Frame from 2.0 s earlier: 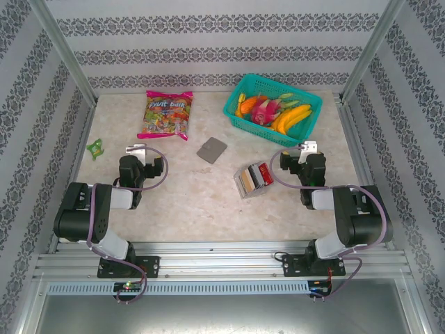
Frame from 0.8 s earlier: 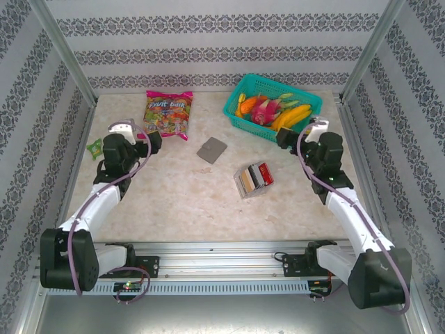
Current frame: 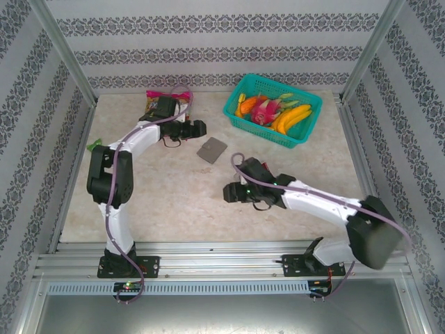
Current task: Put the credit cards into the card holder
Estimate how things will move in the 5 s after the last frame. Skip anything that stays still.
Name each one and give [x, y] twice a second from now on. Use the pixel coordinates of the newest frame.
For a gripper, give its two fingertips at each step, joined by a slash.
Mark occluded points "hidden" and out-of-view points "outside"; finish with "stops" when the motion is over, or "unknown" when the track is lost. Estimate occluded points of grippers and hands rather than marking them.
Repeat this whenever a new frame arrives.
grey folding card holder: [212, 150] [212, 150] [212, 152] [204, 183] [193, 218] [193, 218] [195, 218] [197, 216] [199, 214] stops
clear box of cards: [253, 180] [253, 180] [246, 175] stops
red credit card: [266, 174] [266, 174] [256, 165] stops
black credit card: hidden [253, 177] [246, 172] stops
robot's left gripper: [189, 135]/[205, 132] [206, 143]/[225, 145] [205, 149]/[220, 152] [190, 176]/[204, 181] [178, 200]/[202, 201] [152, 194]/[173, 184] [168, 189]/[184, 183] [184, 196]/[196, 193] [182, 210]/[193, 207] [187, 211]/[199, 209] [195, 212]/[203, 211]
robot's right gripper: [226, 194]/[240, 193] [250, 188]/[268, 193] [246, 171]/[262, 178] [251, 162]/[267, 168] [235, 190]/[241, 191] [188, 223]/[190, 222] [208, 226]/[210, 225] [209, 212]/[211, 211] [204, 194]/[207, 194] [210, 212]/[212, 212] [211, 209]/[213, 209]

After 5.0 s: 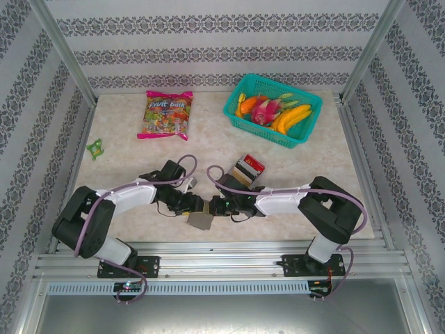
grey folding card holder: [201, 215] [202, 212] [202, 207] [200, 207] [201, 205] [203, 203] [204, 201] [206, 201] [206, 200] [209, 201] [214, 205]
robot's left gripper: [195, 212]/[203, 211] [197, 209]/[200, 208] [197, 205]/[197, 204] [195, 205]/[195, 205] [196, 202]/[196, 202] [197, 198]/[197, 198] [186, 200]/[199, 194] [196, 198]/[212, 195] [198, 199]/[207, 198] [201, 199]/[201, 199] [205, 199]/[206, 199]
robot's right gripper: [211, 209]/[213, 209] [210, 207]/[212, 207] [207, 201]/[216, 202] [204, 204]/[213, 205] [217, 203]/[223, 204] [214, 200]/[219, 201] [217, 195]/[218, 196] [214, 198]/[215, 198] [216, 194]/[216, 194] [227, 197]/[228, 197] [231, 189]/[235, 190]

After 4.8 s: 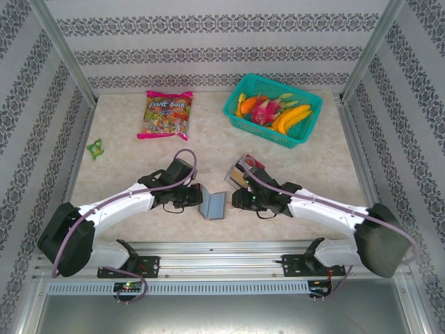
robot's left gripper: [201, 200]/[202, 200] [205, 203]/[205, 203] [202, 207]/[206, 206] [163, 205]/[176, 199] [151, 201]/[165, 193] [210, 173]/[223, 167] [226, 179]/[235, 174] stops
robot's right gripper: [234, 201]/[242, 202] [224, 197]/[229, 198] [214, 207]/[224, 207] [209, 210]/[223, 208] [208, 202]/[226, 196] [253, 153]/[268, 154] [247, 163]/[263, 164] [249, 165]/[264, 167] [251, 163]/[264, 163] [246, 162]/[256, 163] [244, 162]/[254, 163]

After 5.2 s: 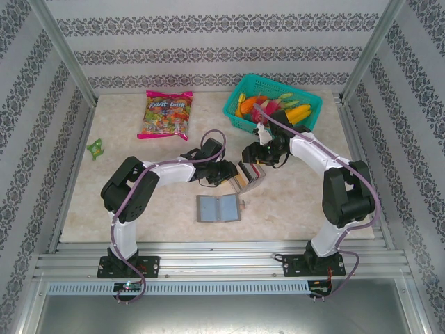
red credit card: [254, 167] [253, 167] [253, 167] [253, 167] [253, 167] [254, 164] [258, 155] [254, 157] [238, 180] [222, 202] [222, 206]
robot's left gripper: [228, 179]/[236, 175] [229, 179]/[237, 175] [229, 179]/[237, 175] [229, 178]/[237, 174] [229, 178]/[237, 174] [229, 179]/[237, 175] [230, 179]/[238, 175] [229, 179]/[238, 174] [211, 171]/[223, 166] [192, 202]/[204, 198] [192, 209]/[201, 206]
robot's right gripper: [243, 161]/[253, 163] [242, 161]/[253, 163] [242, 162]/[255, 164] [244, 162]/[254, 164] [247, 163]/[252, 163] [252, 161]/[252, 161] [263, 153]/[264, 153] [258, 150]/[258, 150] [239, 175]/[240, 175] [226, 198]/[226, 198] [226, 204]/[226, 204]

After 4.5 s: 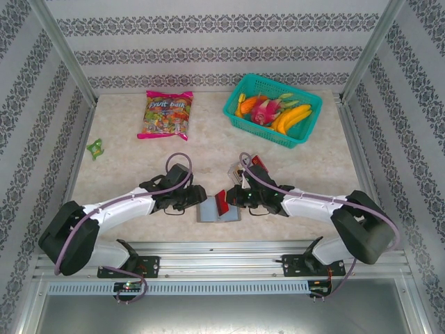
red credit card: [222, 202] [222, 206] [222, 209] [211, 209] [207, 210] stops
robot's left gripper: [192, 202]/[204, 198] [192, 209]/[201, 205] [193, 210]/[200, 207] [193, 210]/[197, 208] [193, 210]/[197, 208] [190, 198]/[201, 195] [206, 186]/[218, 182] [225, 179]/[237, 173] stops
robot's right gripper: [226, 198]/[226, 198] [225, 204]/[226, 204] [227, 208]/[227, 208] [216, 207]/[217, 207] [210, 208]/[211, 209] [228, 175]/[236, 176] [243, 174]/[251, 174] [249, 171]/[259, 168] [246, 172]/[256, 166] [249, 170]/[257, 164] [251, 167]/[255, 164]

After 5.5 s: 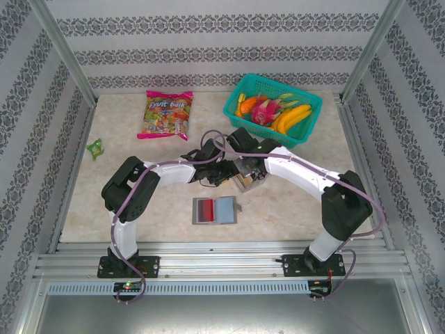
black credit card: [249, 169] [245, 160] [241, 151] [231, 159] [211, 190] [205, 204] [211, 206] [214, 208] stops
robot's left gripper: [228, 178]/[237, 173] [224, 166]/[234, 159] [231, 152]/[235, 146] [233, 148]/[233, 147] [207, 182]/[207, 182] [201, 203]/[201, 203] [209, 207]/[209, 206] stops
robot's right gripper: [250, 163]/[251, 163] [257, 152]/[257, 152] [247, 147]/[247, 147] [247, 148]/[247, 149] [230, 182]/[235, 184] [227, 205]/[229, 206] [231, 208]/[233, 208] [231, 208]/[233, 208] [230, 207]/[233, 208] [233, 205]/[238, 206] [235, 207]/[242, 208]

